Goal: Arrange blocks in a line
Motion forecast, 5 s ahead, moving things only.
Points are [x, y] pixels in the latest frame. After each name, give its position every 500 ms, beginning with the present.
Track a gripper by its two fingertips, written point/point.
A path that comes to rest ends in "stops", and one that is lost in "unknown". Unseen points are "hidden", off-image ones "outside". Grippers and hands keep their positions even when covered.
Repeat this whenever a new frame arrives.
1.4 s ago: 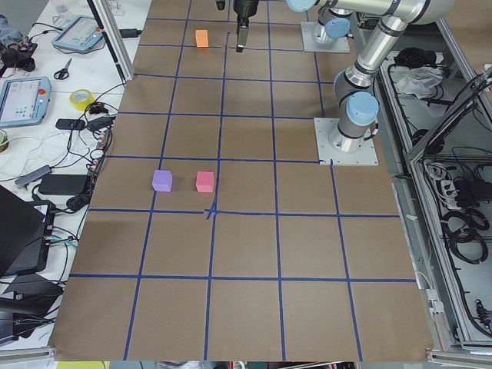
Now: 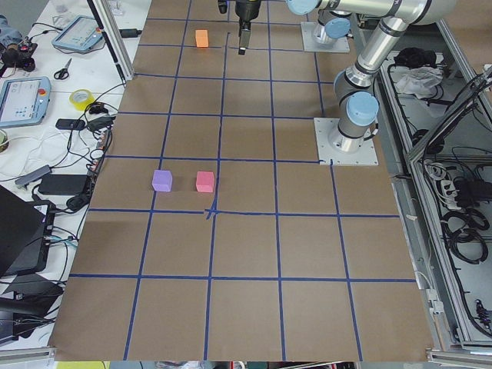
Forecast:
robot's left gripper: [241, 55]/[240, 39] [242, 55]/[242, 39] [249, 59]/[248, 43] [254, 61]/[253, 45] [256, 62]/[255, 46] [258, 64]/[257, 48] [263, 66]/[262, 50] [269, 69]/[267, 53] [273, 71]/[271, 55] [276, 73]/[274, 57] [279, 75]/[277, 60]
robot's right gripper: outside outside outside outside [224, 5]/outside [211, 17]/[209, 7] [203, 30]/[201, 20] [199, 36]/[197, 25] [198, 40]/[196, 30] [200, 44]/[198, 34] [200, 42]/[199, 36]

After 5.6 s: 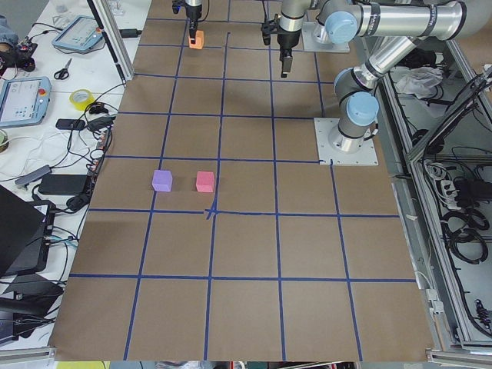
orange block: [196, 40] [195, 56] [194, 72] [193, 76] [193, 80] stops
robot's left gripper: [283, 78]/[281, 62] [273, 71]/[272, 56] [254, 62]/[254, 46] [238, 57]/[238, 40] [221, 59]/[223, 43] [205, 73]/[207, 56] [191, 83]/[190, 65] [187, 84]/[189, 68] [192, 86]/[185, 70] [195, 87]/[183, 74] [195, 89]/[183, 78]
robot's right gripper: [193, 44]/[195, 38] [191, 59]/[192, 53] [190, 76]/[192, 69] [191, 80]/[192, 72] [192, 79]/[194, 68] [192, 44]/[194, 34] [206, 21]/[208, 11] [215, 9]/outside outside outside outside

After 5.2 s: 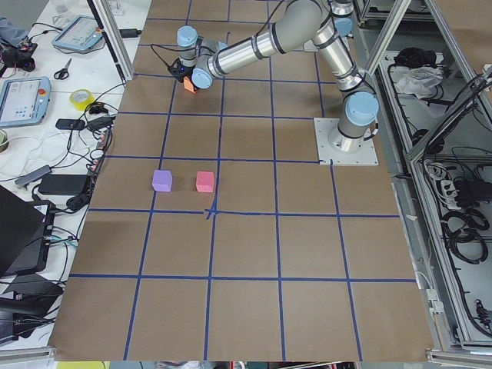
orange block: [192, 83] [189, 79] [188, 96] [187, 115] [185, 135] [181, 157] [181, 170] [182, 173] [182, 176] [183, 179] [185, 181]
robot's left gripper: [195, 91]/[184, 80] [188, 87]/[183, 79] [180, 95]/[177, 85] [181, 116]/[181, 107] [179, 149]/[182, 139] [171, 168]/[175, 158] [172, 176]/[175, 166] [177, 179]/[179, 168] [174, 183]/[176, 172] [177, 185]/[179, 175] [179, 188]/[181, 178]

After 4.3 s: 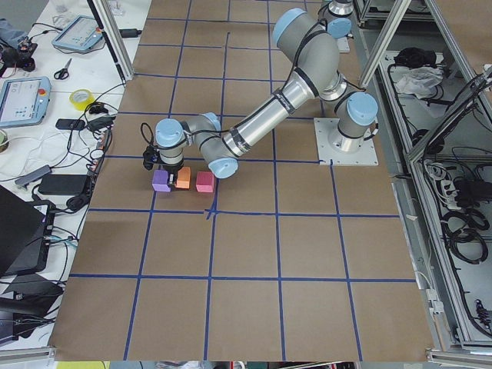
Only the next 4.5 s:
robot's left gripper: [174, 185]/[176, 174] [179, 186]/[180, 176] [179, 190]/[181, 180] [179, 190]/[181, 179] [179, 188]/[180, 177] [179, 189]/[182, 178] [179, 190]/[182, 174] [189, 166]/[192, 145] [207, 107]/[210, 87] [227, 52]/[229, 35]

